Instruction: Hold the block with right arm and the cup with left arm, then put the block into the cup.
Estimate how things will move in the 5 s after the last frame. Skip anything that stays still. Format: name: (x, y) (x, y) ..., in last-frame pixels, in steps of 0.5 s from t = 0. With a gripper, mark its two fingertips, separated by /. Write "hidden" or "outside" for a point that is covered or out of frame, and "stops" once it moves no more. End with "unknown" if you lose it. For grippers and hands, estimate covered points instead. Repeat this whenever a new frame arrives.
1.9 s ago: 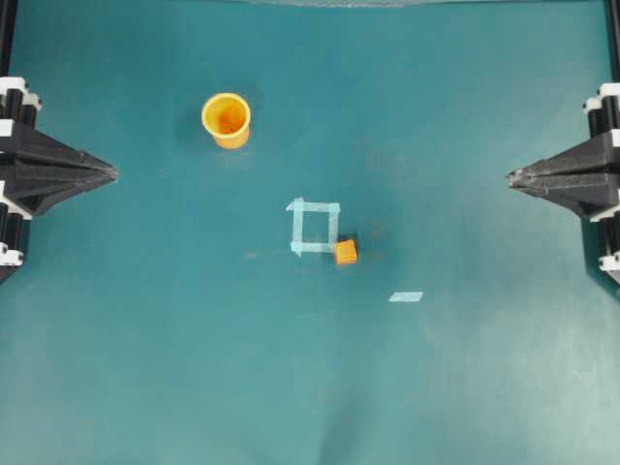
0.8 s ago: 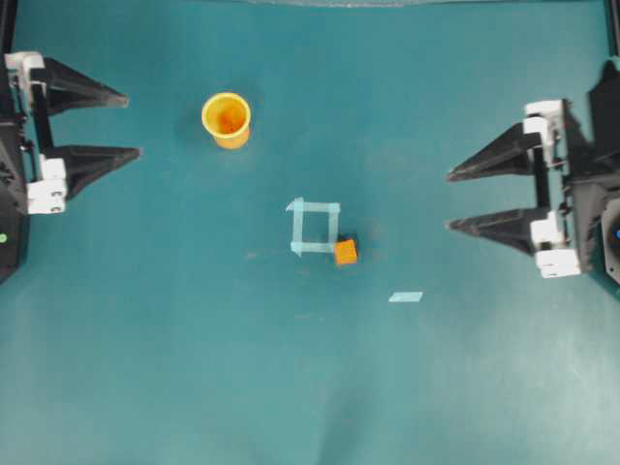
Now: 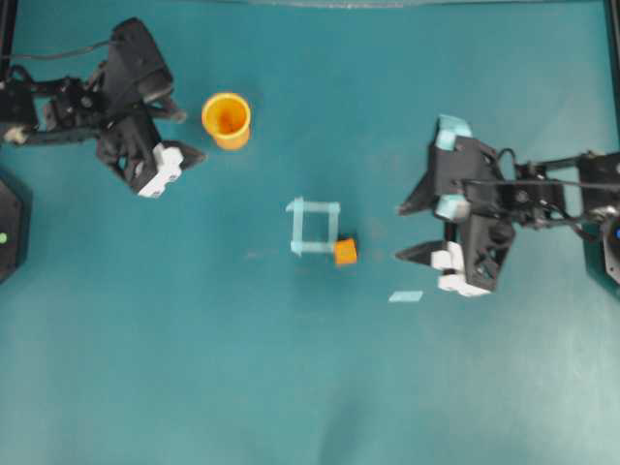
orange plastic cup: (227, 120) (228, 120) (230, 119) (237, 133) (254, 170) (272, 204) (288, 217) (290, 219) (302, 218) (323, 217) (327, 216)
small orange block: (346, 252) (346, 252) (346, 252) (346, 252) (346, 252) (346, 252) (345, 251) (342, 240) (340, 210) (337, 203) (337, 203)
robot's left gripper: (187, 110)/(211, 161) (199, 110)/(224, 157) (224, 108)/(248, 153) (244, 106)/(265, 144) (255, 143)/(269, 187) (291, 188)/(299, 239) (310, 203)/(308, 257) (309, 203)/(307, 258) (324, 202)/(322, 257) (346, 201)/(344, 257) (347, 201)/(345, 257)
robot's right gripper: (396, 268)/(399, 203) (373, 273)/(376, 208) (366, 274)/(369, 209) (357, 275)/(359, 210) (354, 281)/(354, 220) (345, 286)/(345, 226) (340, 283)/(339, 235) (338, 268)/(337, 222) (332, 242)/(332, 187) (329, 236)/(329, 180) (329, 235)/(329, 178)

